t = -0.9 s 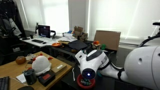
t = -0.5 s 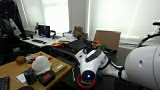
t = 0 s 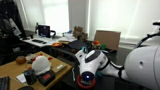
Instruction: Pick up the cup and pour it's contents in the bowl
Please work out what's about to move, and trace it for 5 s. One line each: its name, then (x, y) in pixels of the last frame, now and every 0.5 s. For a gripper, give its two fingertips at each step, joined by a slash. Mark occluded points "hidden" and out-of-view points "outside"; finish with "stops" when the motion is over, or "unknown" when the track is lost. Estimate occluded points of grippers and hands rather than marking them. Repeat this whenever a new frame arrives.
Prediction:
light blue plastic cup: (85, 50) (85, 48) hidden hidden hidden hidden (91, 43) (95, 44) (97, 48) (99, 52) (98, 53)
gripper: (84, 50)/(84, 51) (85, 48)/(85, 49) (85, 50)/(85, 50) (84, 54)/(84, 54) (79, 62)/(79, 62) (87, 48)/(86, 48) (94, 39)/(94, 39) (98, 42)/(98, 42) (101, 47)/(101, 47) (103, 50)/(103, 50) (101, 52)/(101, 52)

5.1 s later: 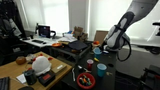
light blue plastic cup: (98, 53) (98, 50) (92, 52) (94, 54) (94, 56) (95, 58) (95, 60) stops
gripper: (101, 51)/(101, 51) (102, 49)/(102, 49) (96, 51)/(96, 51) (98, 52)/(98, 52) (98, 55)/(98, 55) (100, 57)/(99, 57) (99, 59)/(99, 59) (101, 60)/(98, 59) (101, 53)/(95, 52) (96, 44)/(90, 45) (92, 40)/(87, 42)

